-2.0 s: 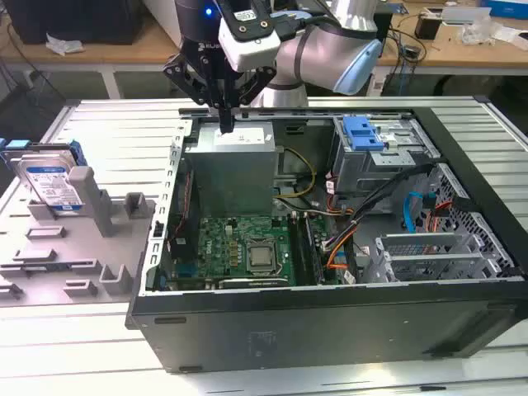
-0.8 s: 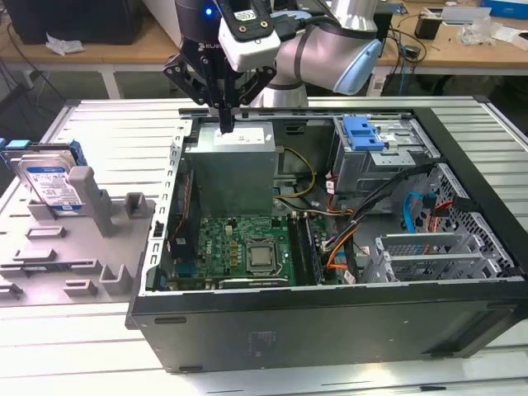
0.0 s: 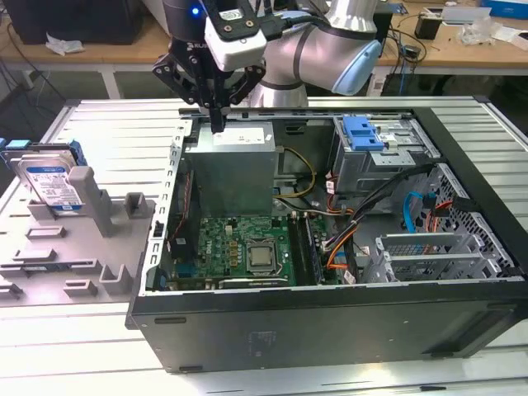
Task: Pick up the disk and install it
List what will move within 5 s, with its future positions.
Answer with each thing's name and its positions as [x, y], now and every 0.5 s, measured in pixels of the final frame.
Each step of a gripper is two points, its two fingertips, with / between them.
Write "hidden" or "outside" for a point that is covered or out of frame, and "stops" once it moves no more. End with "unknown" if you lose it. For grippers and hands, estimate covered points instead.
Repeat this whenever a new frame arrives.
gripper: [219, 129]/[219, 129] [205, 128]/[205, 128] [193, 128]/[193, 128] [181, 127]/[181, 127] [169, 125]/[168, 125] [159, 123]/[159, 123] [150, 120]/[149, 120] [135, 118]/[134, 118] [120, 118]/[120, 118] [108, 118]/[108, 118] [90, 117]/[90, 117]

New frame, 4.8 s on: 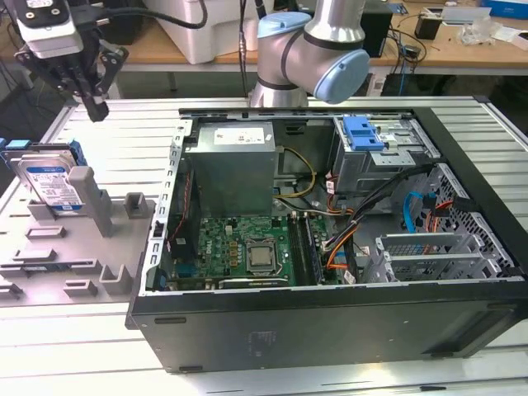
gripper: [100, 118]/[99, 118] [82, 117]/[82, 117] [60, 117]/[60, 117] [41, 116]/[41, 116] [23, 115]/[22, 115] [10, 110]/[10, 110] stops

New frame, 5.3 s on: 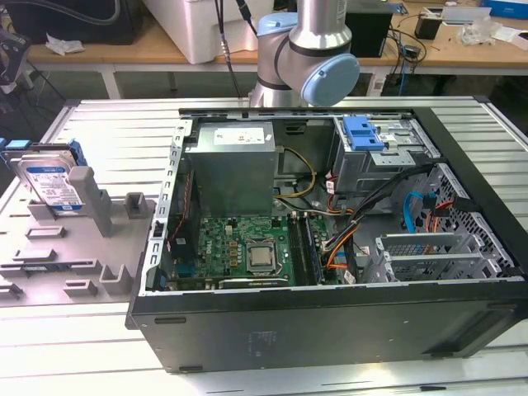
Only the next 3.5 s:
gripper: [8, 107]/[8, 107] [8, 107]/[8, 107] [8, 107]/[8, 107] [8, 107]/[8, 107] [24, 106]/outside [31, 103]/outside [34, 101]/outside [34, 100]/outside

